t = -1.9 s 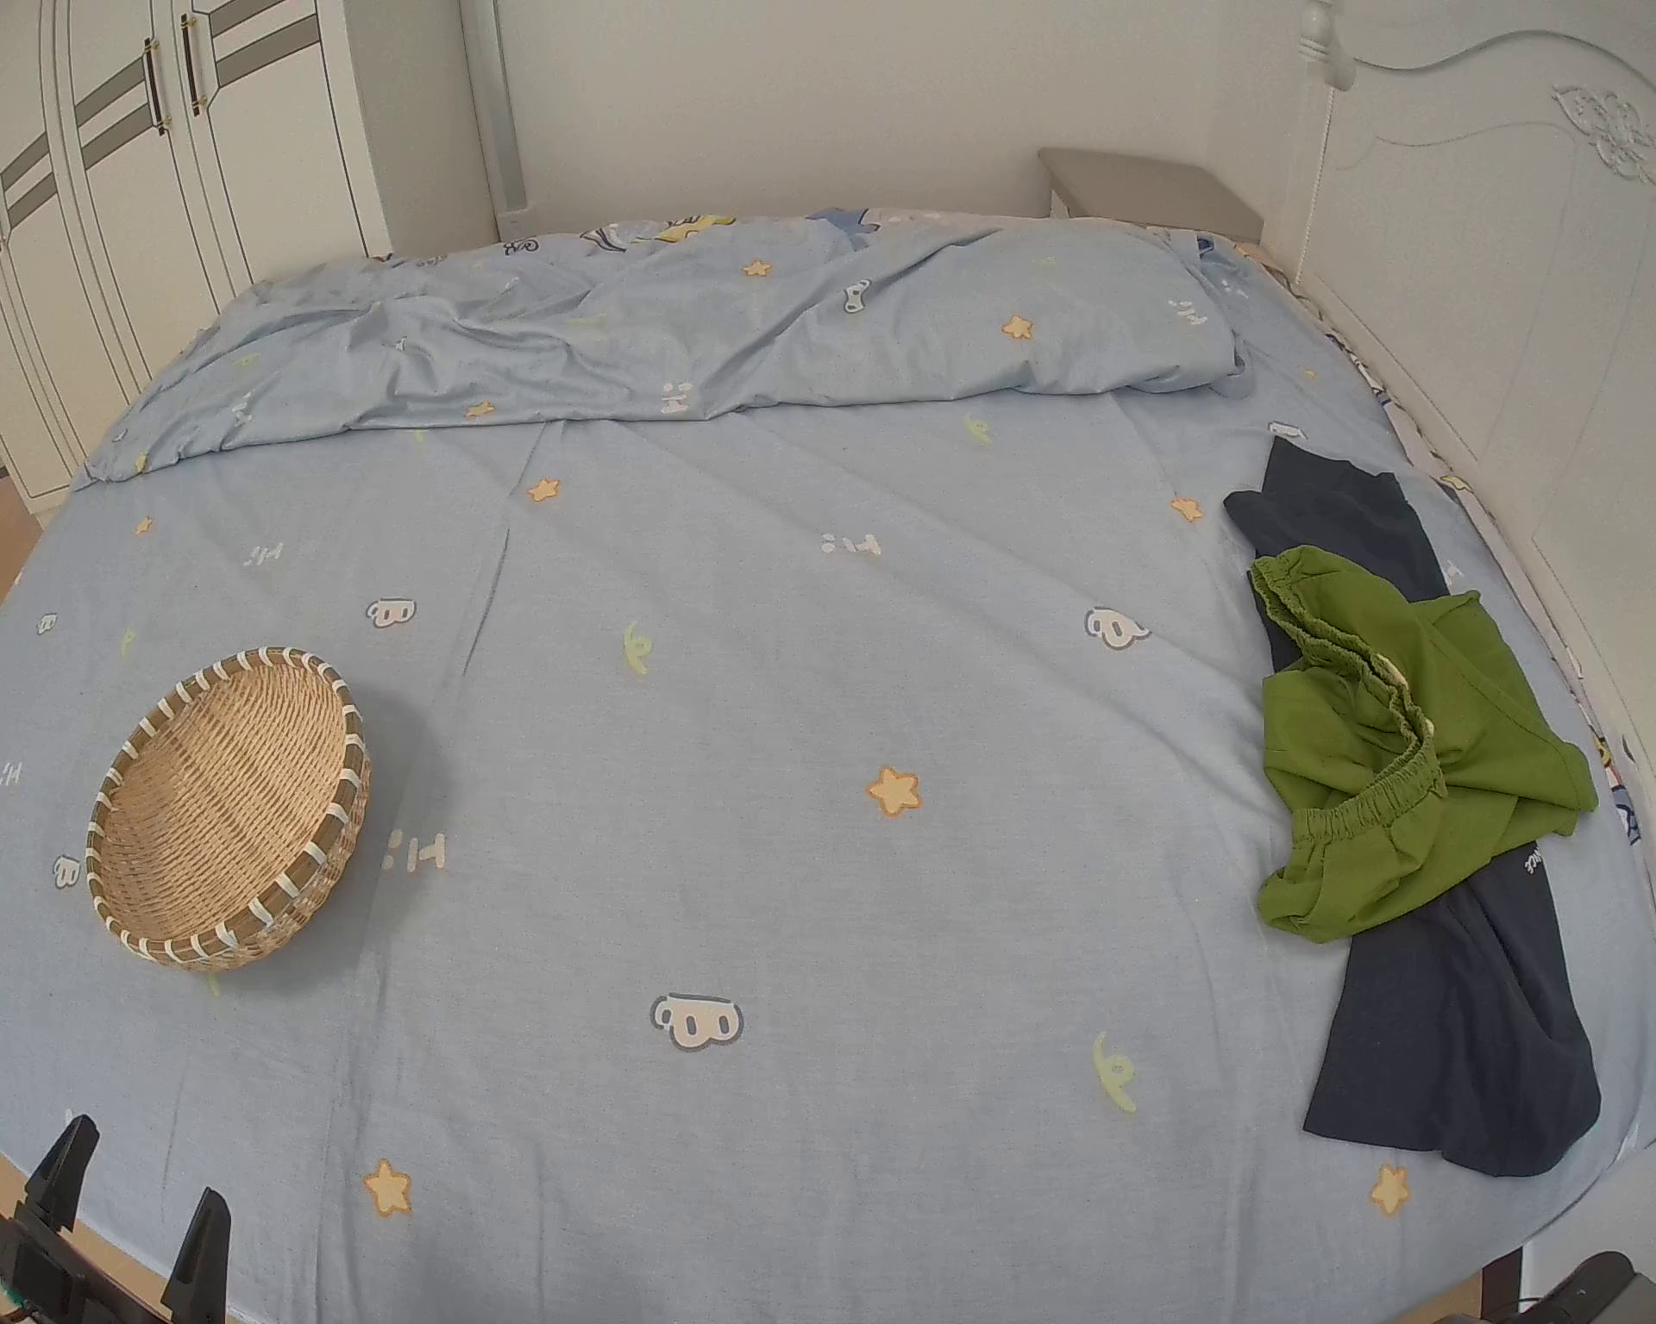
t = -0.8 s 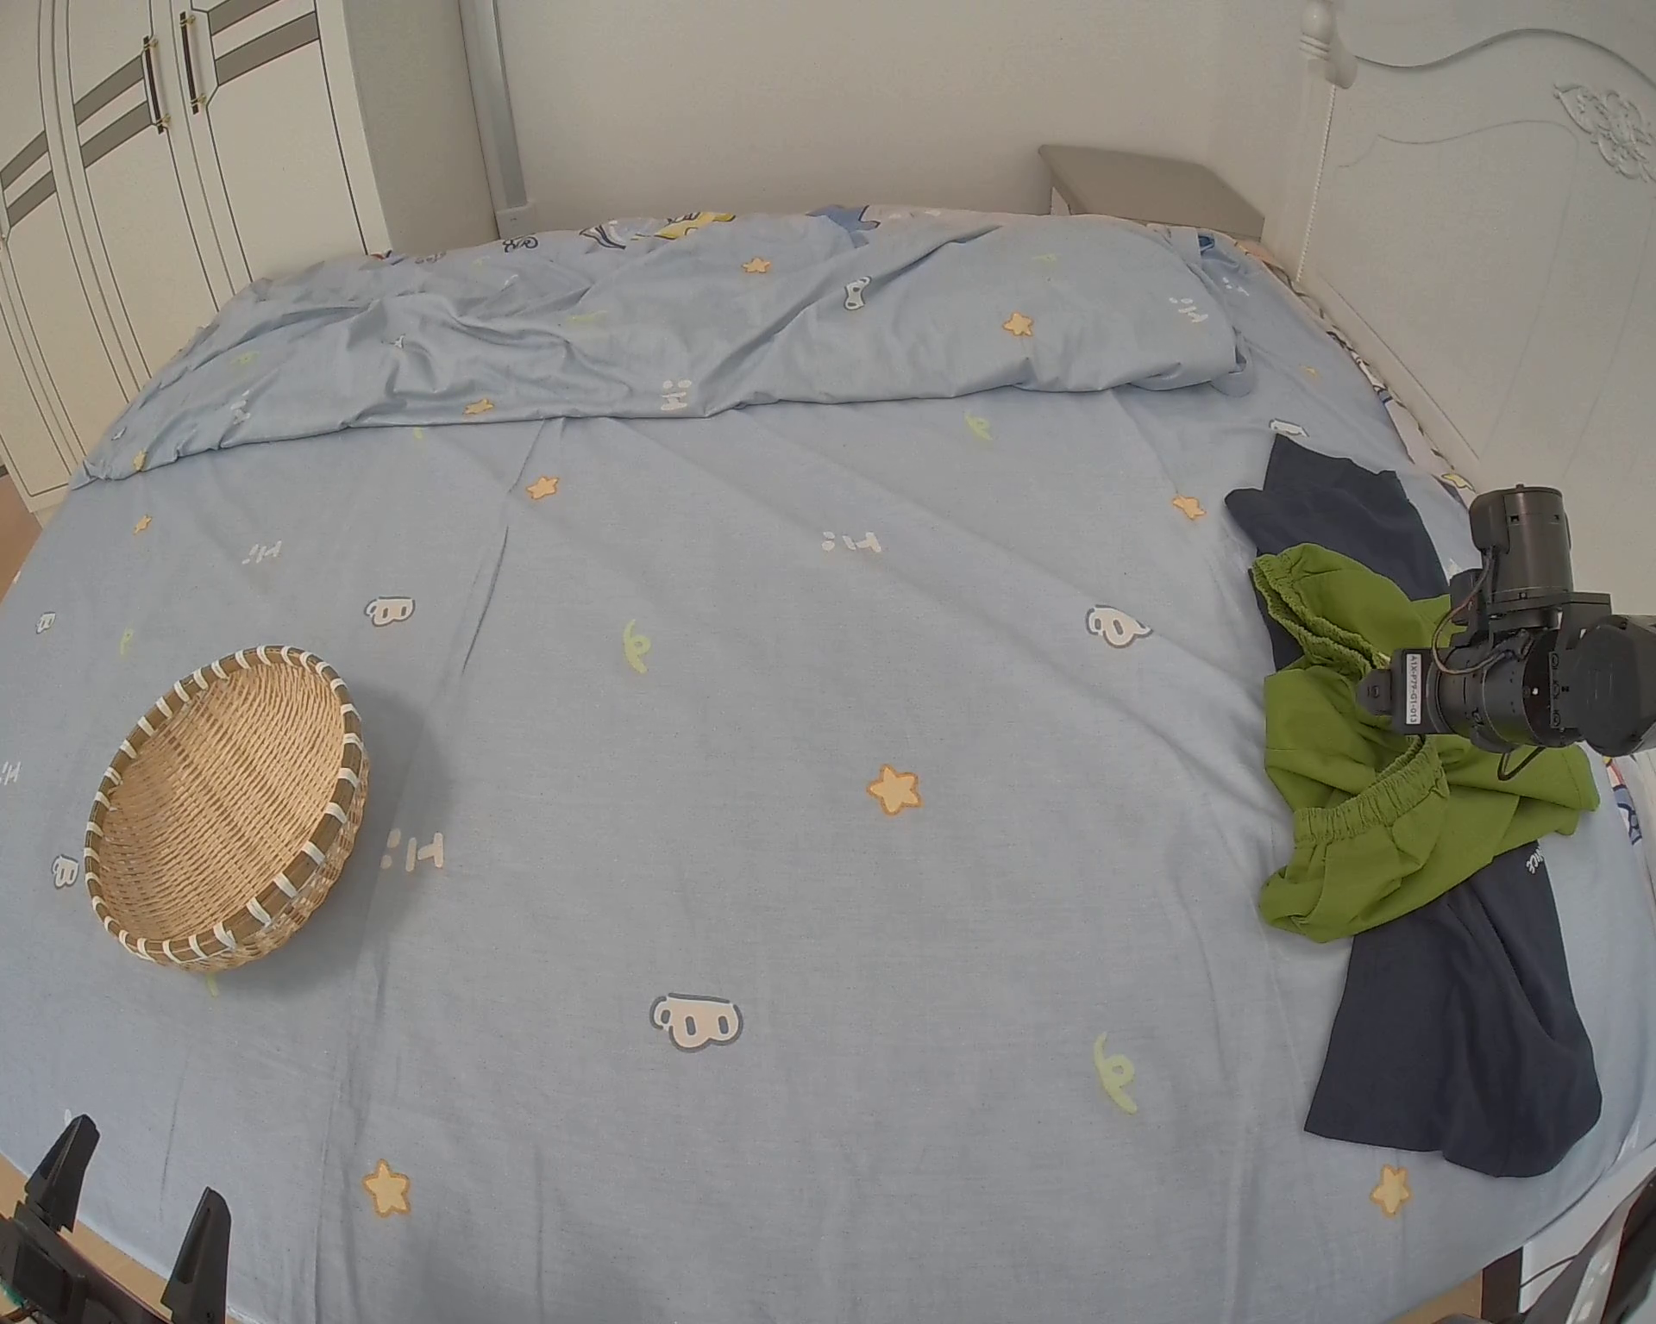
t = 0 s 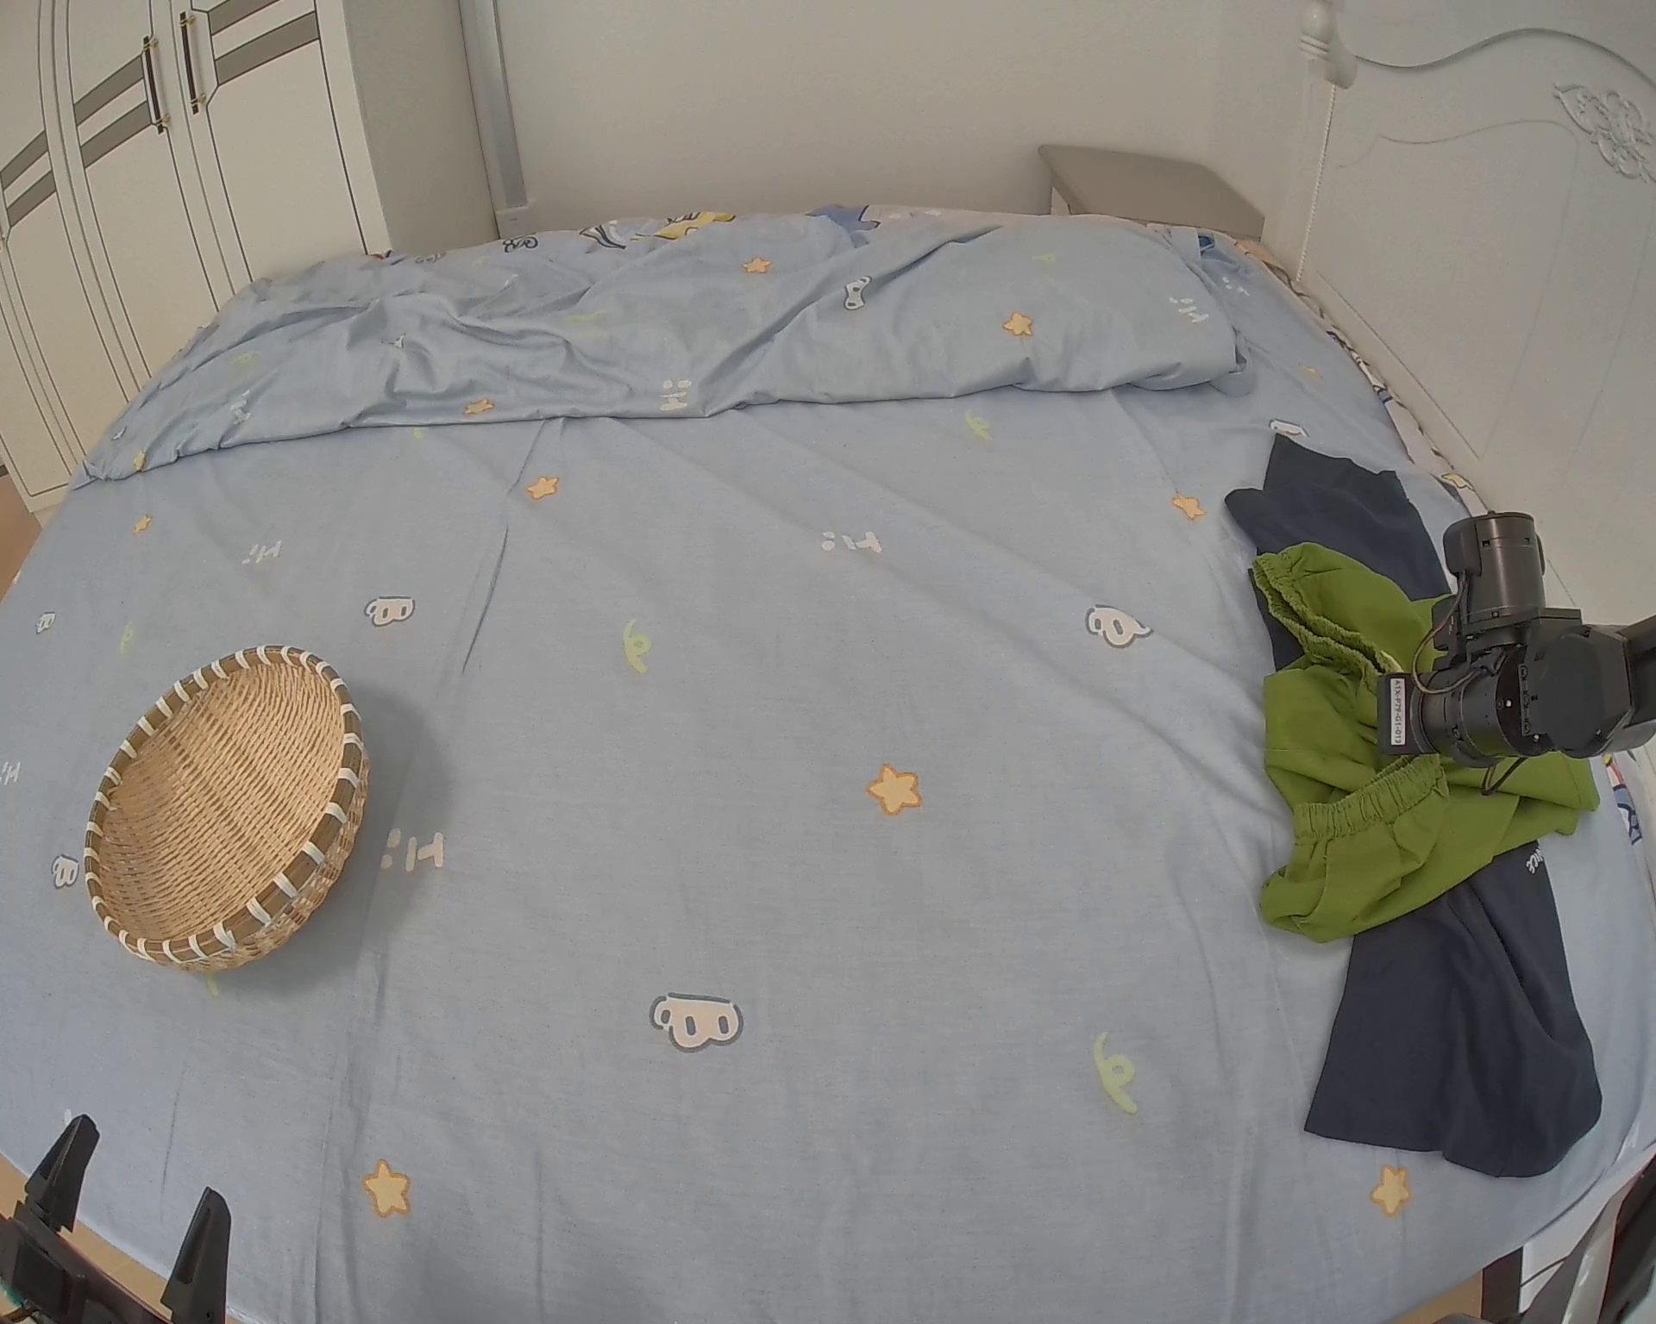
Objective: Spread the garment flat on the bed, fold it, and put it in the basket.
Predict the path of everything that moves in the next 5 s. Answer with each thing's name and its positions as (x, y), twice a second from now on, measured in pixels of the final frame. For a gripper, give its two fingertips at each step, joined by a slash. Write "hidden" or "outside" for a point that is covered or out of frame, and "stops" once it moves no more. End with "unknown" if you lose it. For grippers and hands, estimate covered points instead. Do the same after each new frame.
green shorts: (1402, 750) (1405, 750) (1372, 804) (1309, 860) (1030, 878) (893, 905) (879, 926) stops
robot's left gripper: (84, 1111)/(205, 1186) (84, 1111)/(205, 1186) (84, 1111)/(205, 1186) (84, 1111)/(205, 1186) (84, 1111)/(205, 1186) (84, 1111)/(205, 1186) (84, 1111)/(205, 1186) (84, 1110)/(205, 1186) (32, 1015)/(93, 1106) (268, 964)/(338, 990) (364, 938)/(399, 975)
robot's right gripper: (1393, 720)/(1405, 719) (1405, 710)/(1418, 709) (1338, 719)/(1352, 720) (1180, 757)/(1197, 757) (754, 646)/(779, 651) (577, 663)/(607, 669) (538, 792)/(726, 794) (927, 790)/(1058, 822) (1314, 839)/(1344, 871) (1321, 870)/(1366, 873) (1300, 916)/(1355, 906)

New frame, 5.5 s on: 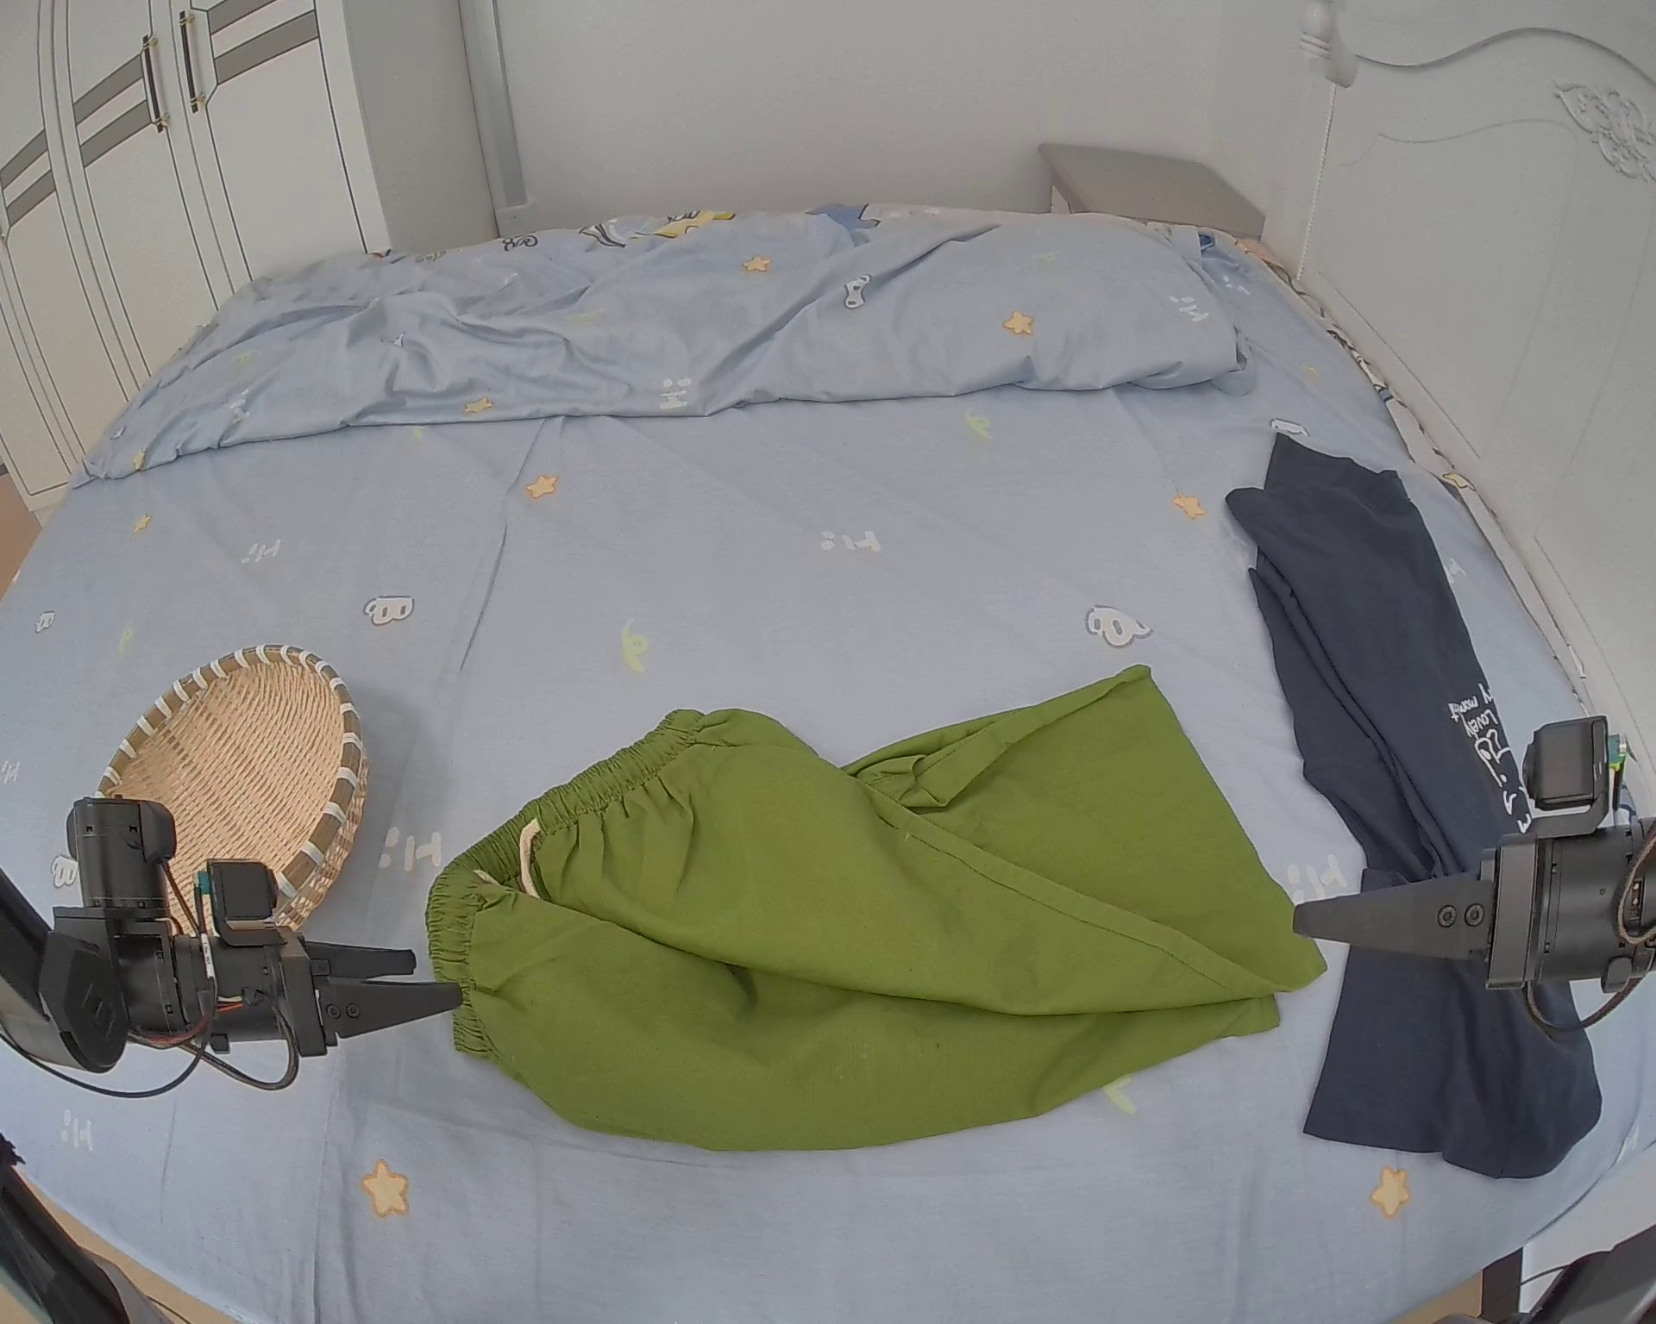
green shorts: (875, 926) (875, 926) (875, 926) (875, 926) (868, 930) (850, 940) (841, 945) stops
robot's left gripper: (404, 949)/(445, 983) (451, 976)/(493, 1013) (475, 981)/(518, 1022) (475, 992)/(517, 1030) (496, 1014)/(500, 1018) (477, 1048)/(481, 1049) (451, 1081)/(455, 1080) (440, 1068)/(444, 1068) stops
robot's right gripper: (1292, 922)/(1349, 913) (1289, 926)/(1347, 917) (1283, 929)/(1343, 920) (1277, 933)/(1338, 924) (1277, 933)/(1338, 924) (1277, 978)/(1340, 965) (1255, 1081)/(1322, 1060) (1184, 1063)/(1253, 1039) (1162, 1098)/(1234, 1075) (1154, 1072)/(1226, 1053) (1164, 1053)/(1207, 1043)

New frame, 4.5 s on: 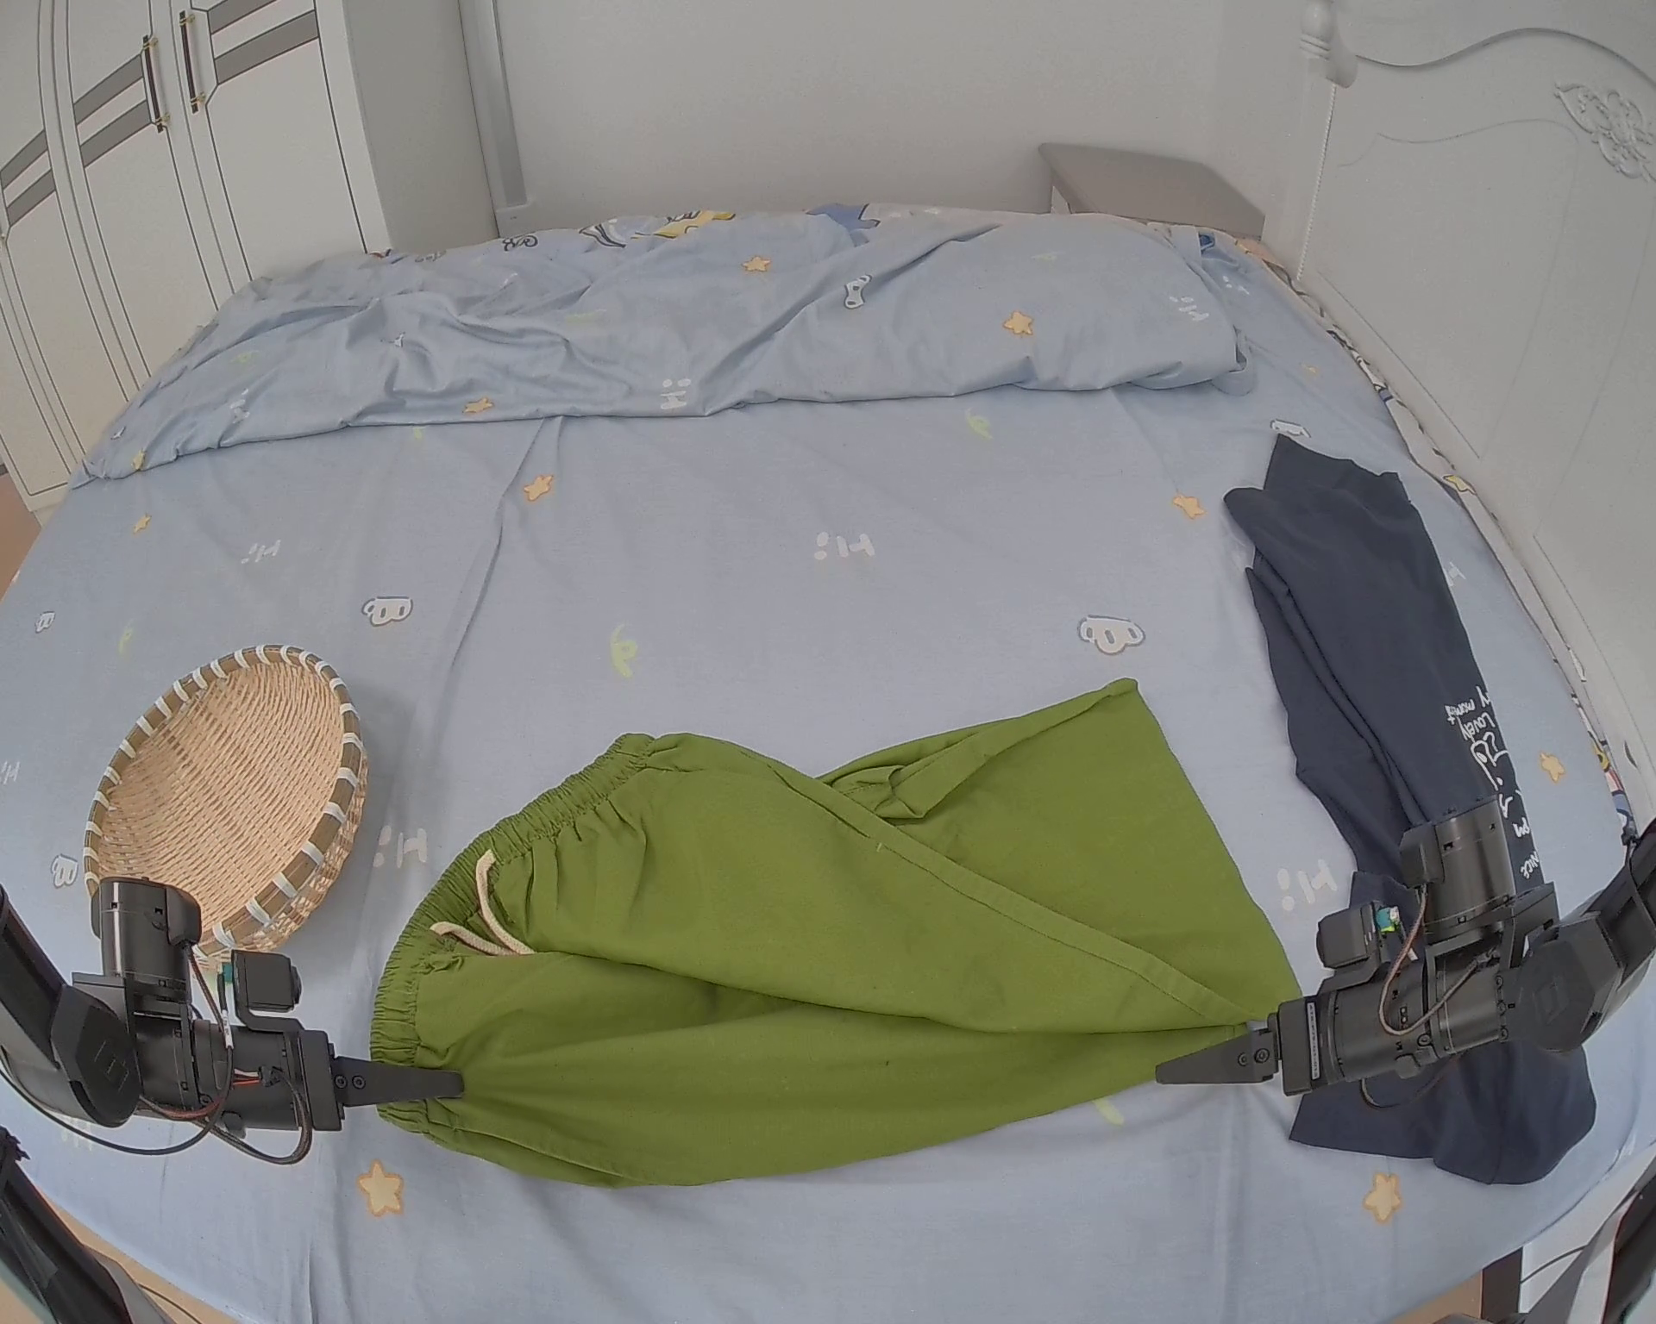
green shorts: (833, 949) (833, 949) (836, 954) (835, 1018) (833, 1081) (829, 1098) stops
robot's left gripper: (444, 1072)/(448, 1072) (443, 1068)/(448, 1068) (443, 1078)/(447, 1077) (404, 1121)/(408, 1119) (393, 1169)/(397, 1167) (392, 1180)/(400, 1177) (366, 1182)/(409, 1168) (296, 1099)/(353, 1088) (356, 878)/(427, 863) (490, 774)/(577, 752) (566, 849)/(651, 831)
robot's right gripper: (1154, 1072)/(1226, 1053) (1164, 1053)/(1207, 1043) (1200, 1053)/(1206, 1052) (1253, 1162)/(1259, 1159) (1247, 1243)/(1253, 1239) (1227, 1268)/(1239, 1259) (1206, 1284)/(1277, 1228) (1312, 1283)/(1390, 1209) (1384, 1009)/(1450, 940) (1327, 945)/(1401, 889) (1313, 965)/(1389, 907)

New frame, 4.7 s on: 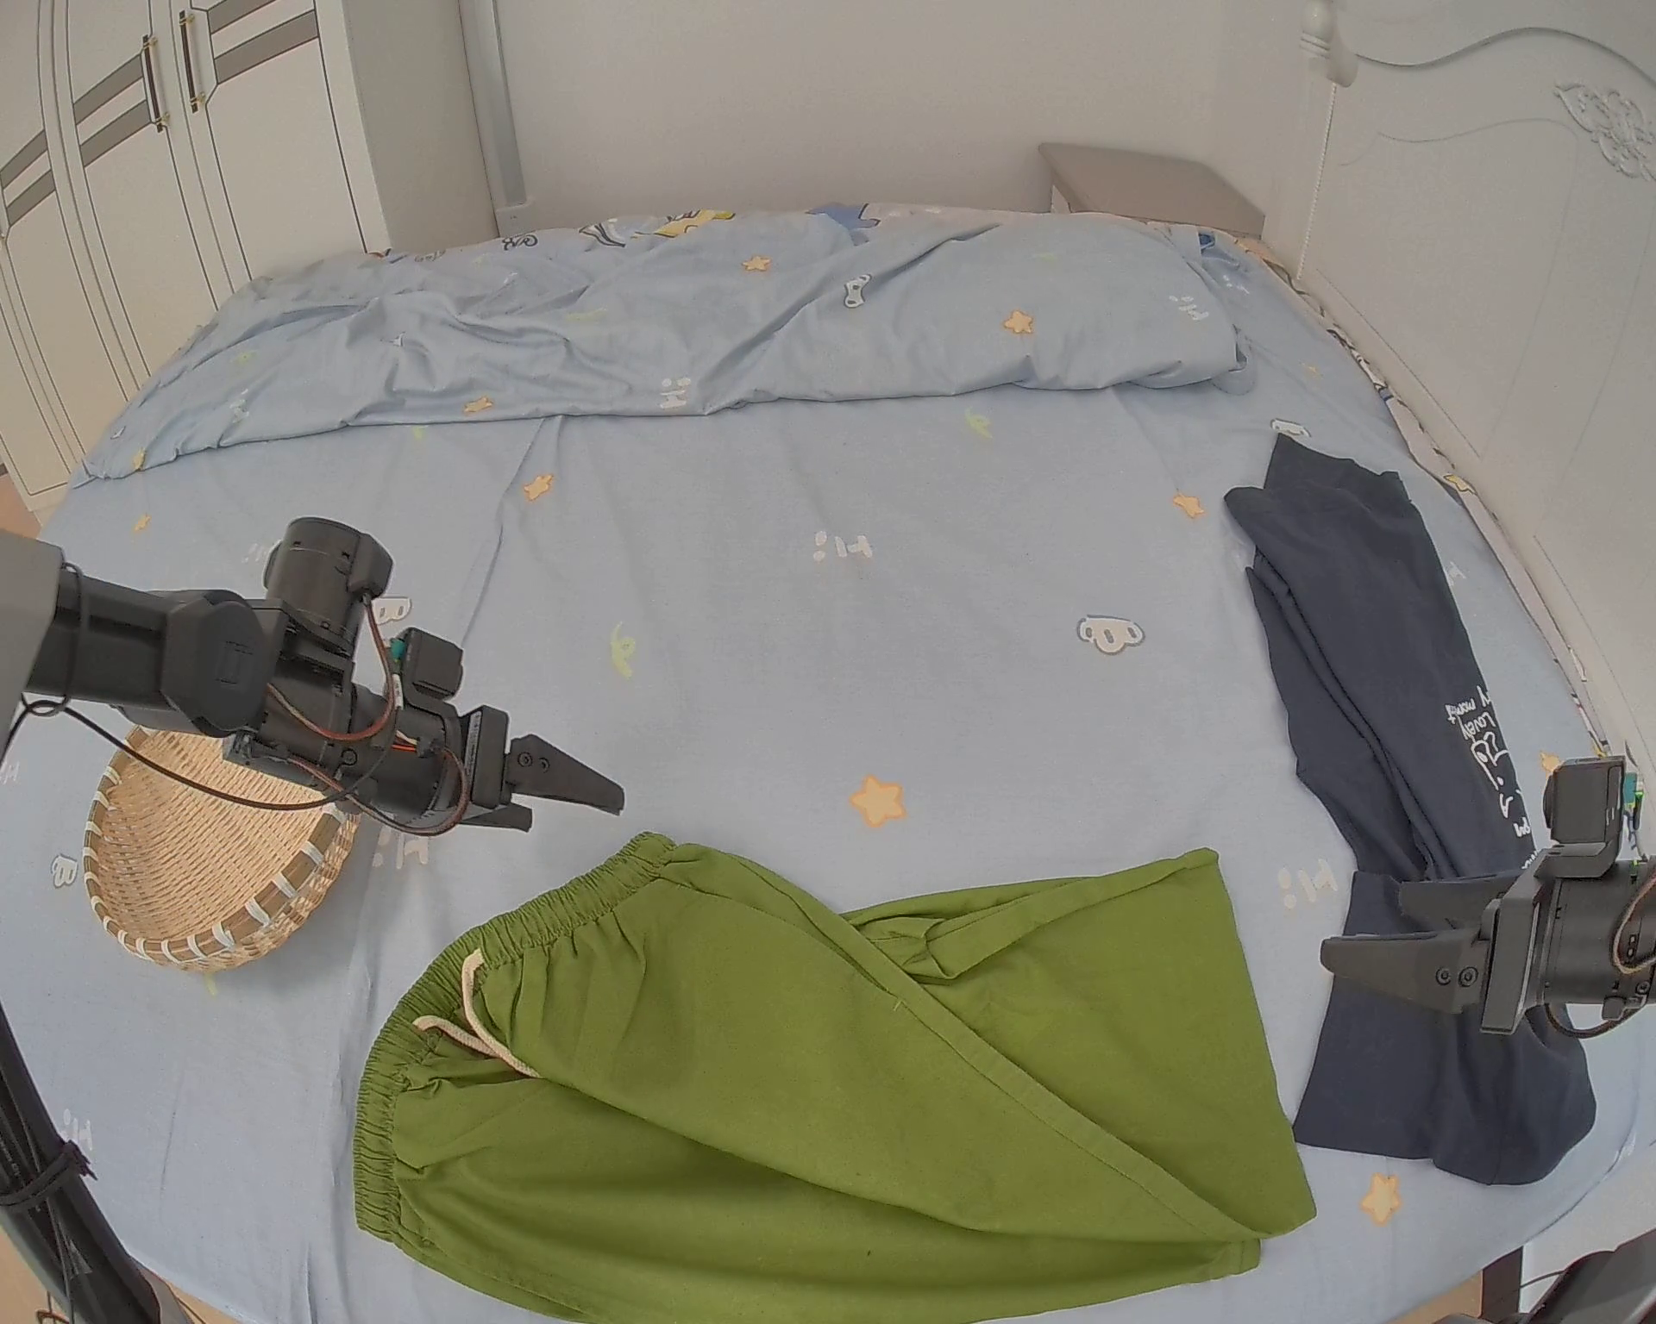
green shorts: (828, 1099) (828, 1099) (828, 1099) (818, 1089) (797, 1068) (797, 1068) (797, 1068) (797, 1068) (797, 1068) (797, 1068) (802, 1050)
robot's left gripper: (525, 811)/(610, 790) (576, 861)/(662, 843) (629, 869)/(647, 865) (613, 850)/(621, 848) (508, 775)/(515, 772) (510, 786)/(517, 783) (510, 787)/(517, 784) (510, 787)/(517, 784) (511, 786)/(518, 783) (506, 785)/(513, 783) (483, 753)/(489, 751)
robot's right gripper: (1319, 954)/(1395, 897) (1309, 972)/(1385, 912) (1301, 977)/(1379, 917) (1301, 977)/(1379, 917) (1289, 1012)/(1369, 954) (1266, 1071)/(1347, 1038) (1244, 1075)/(1318, 1062) (1222, 1040)/(1294, 1030) (1254, 1047)/(1259, 1047) (1270, 1016)/(1275, 1016) (1303, 929)/(1309, 926)

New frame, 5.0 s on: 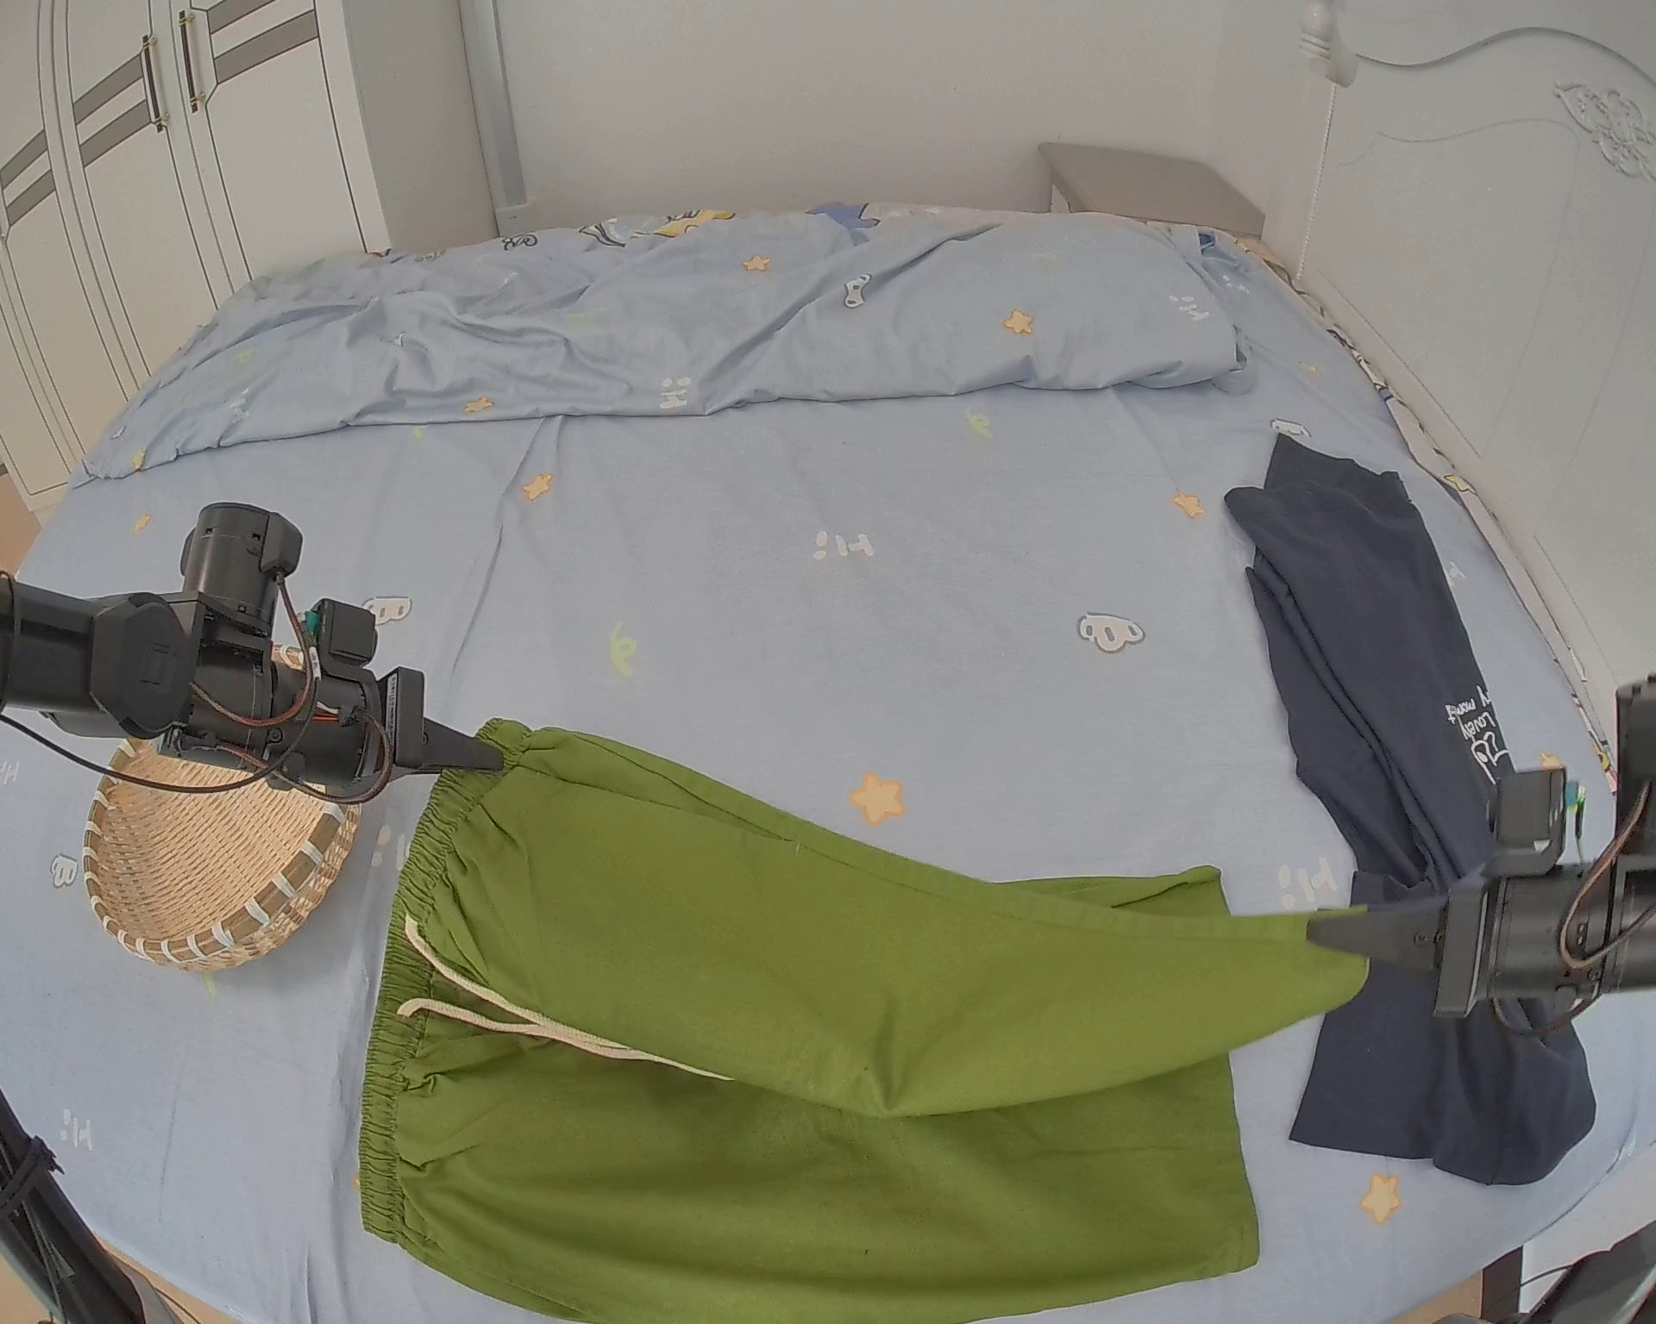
green shorts: (802, 1050) (812, 1023) (821, 996) (823, 971) (820, 947) (818, 927) (818, 923) (818, 922) (818, 941) stops
robot's left gripper: (483, 753)/(489, 751) (420, 709)/(427, 706) (412, 700)/(419, 697) (407, 677)/(414, 675) (399, 662)/(405, 660) (395, 636)/(401, 635) (404, 635)/(410, 633) (415, 633)/(421, 631) (413, 647)/(443, 637) (407, 655)/(477, 632) (400, 756)/(467, 704)
robot's right gripper: (1303, 929)/(1309, 926) (1309, 777)/(1314, 775) (1310, 736)/(1316, 734) (1248, 644)/(1255, 645) (1187, 537)/(1195, 538) (1148, 518)/(1155, 519) (1140, 521)/(1148, 522) (1121, 534)/(1129, 534) (1097, 558)/(1137, 560) (1079, 562)/(1170, 572) (1156, 712)/(1248, 731)

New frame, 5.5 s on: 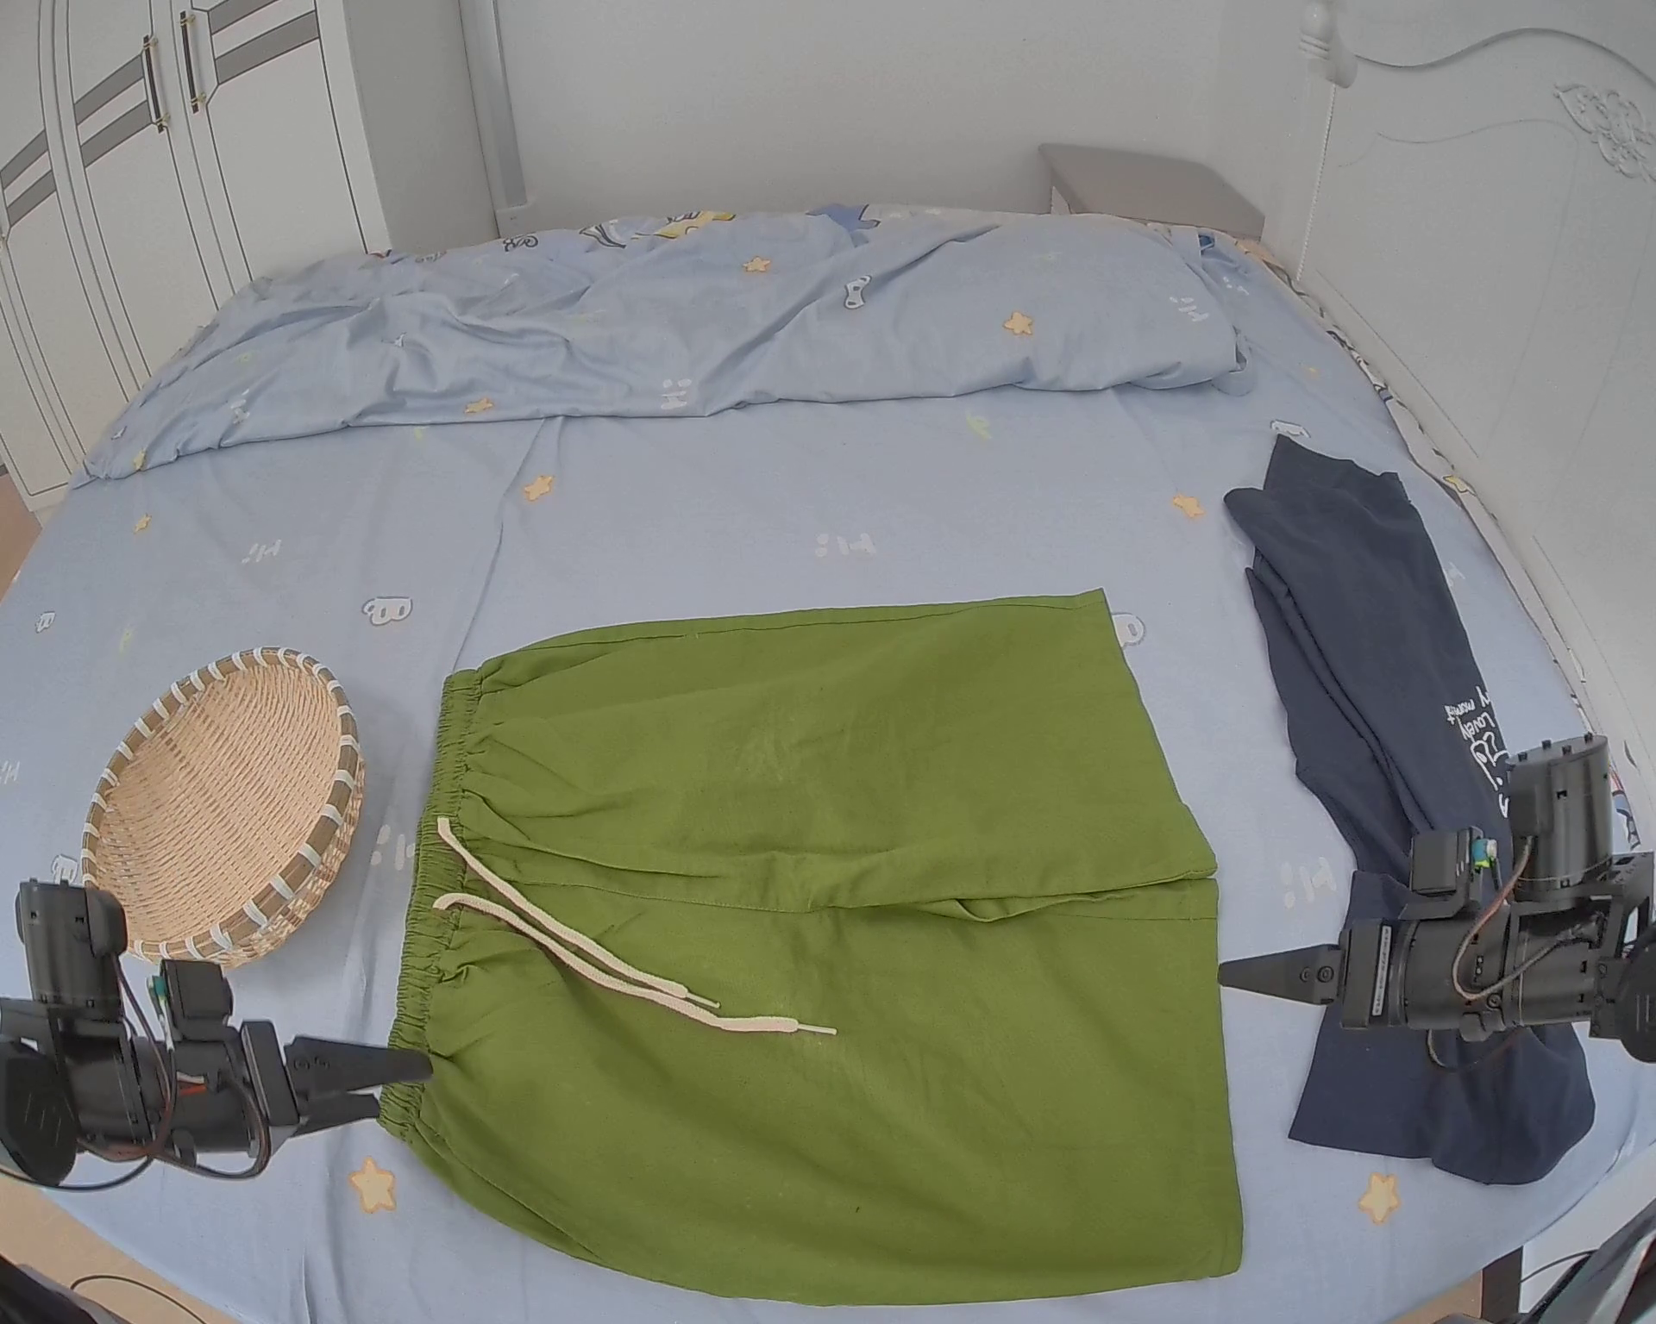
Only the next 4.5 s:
robot's left gripper: (370, 1091)/(416, 1051) (375, 1139)/(427, 1124) (394, 1126)/(444, 1110) (425, 1108)/(437, 1105) (414, 1159)/(420, 1157) (401, 1154)/(406, 1152) stops
robot's right gripper: (1214, 973)/(1299, 971) (1236, 984)/(1314, 973) (1239, 978)/(1315, 969) (1240, 961)/(1314, 958) (1239, 1032)/(1315, 1021) (1225, 1223)/(1286, 1199) (1184, 1256)/(1246, 1225) (1153, 1276)/(1214, 1244) (1149, 1280)/(1188, 1260) (1185, 1283)/(1190, 1281)

